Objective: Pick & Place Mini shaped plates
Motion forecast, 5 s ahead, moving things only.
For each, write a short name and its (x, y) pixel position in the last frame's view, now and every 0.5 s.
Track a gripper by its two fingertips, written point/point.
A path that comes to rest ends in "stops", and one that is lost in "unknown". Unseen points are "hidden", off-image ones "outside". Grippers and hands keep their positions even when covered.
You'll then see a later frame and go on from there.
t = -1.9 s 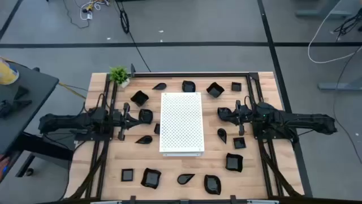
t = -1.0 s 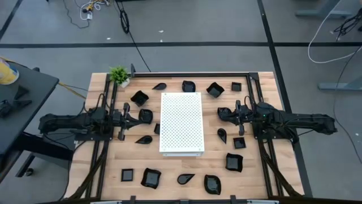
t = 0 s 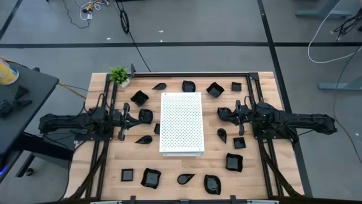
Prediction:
robot's right gripper: (222, 118)/(222, 118) (222, 118)/(222, 118) (222, 118)/(222, 118) (222, 118)/(222, 118) (222, 118)/(222, 117) (229, 105)/(228, 104) (259, 87)/(259, 86) (276, 69)/(275, 69) (278, 57)/(278, 57) (274, 47)/(274, 47) (263, 47)/(263, 46)

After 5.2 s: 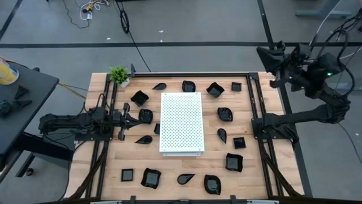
robot's right gripper: (255, 49)/(255, 49) (238, 56)/(239, 55) (241, 59)/(241, 59) (241, 68)/(241, 68) (242, 76)/(242, 76) (238, 87)/(238, 86) (234, 91)/(235, 91) (237, 93)/(237, 93) (237, 95)/(238, 92) (234, 94)/(235, 90) (235, 94)/(236, 90)

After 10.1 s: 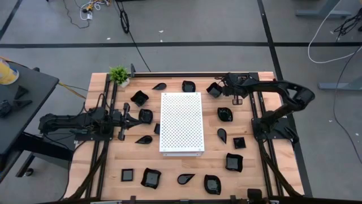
small black square plate: hidden hidden hidden hidden hidden hidden hidden hidden (231, 79) (224, 77) (213, 79)
robot's right gripper: (234, 89)/(234, 89) (235, 91)/(235, 89) (234, 92)/(235, 87) (235, 93)/(235, 87) (234, 90)/(234, 87) (234, 87)/(234, 87) (235, 87)/(235, 87) (237, 85)/(237, 85) (236, 83)/(236, 83) (228, 82)/(228, 82) (217, 81)/(217, 81)

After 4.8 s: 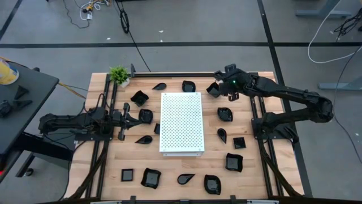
small black square plate: (218, 76) (206, 84) (197, 90) (191, 98) (190, 101) (191, 102) (192, 102) stops
robot's right gripper: (222, 79)/(222, 79) (212, 87)/(212, 87) (202, 93)/(202, 93) (196, 99)/(196, 99) (195, 102)/(195, 102) (197, 101)/(197, 101) (197, 103)/(197, 103) (198, 102)/(198, 102) (198, 103)/(198, 103) (199, 102)/(198, 101) (201, 96)/(201, 94)

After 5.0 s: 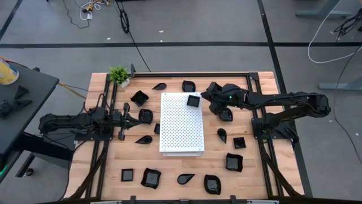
robot's right gripper: (201, 96)/(201, 94) (200, 87)/(201, 85) (198, 83)/(199, 81) (195, 81)/(196, 79) (195, 80)/(195, 78) (201, 74)/(202, 71) (211, 68)/(212, 67) (213, 73)/(214, 71) (210, 75)/(210, 73) (213, 81)/(214, 79) (217, 92)/(218, 90)

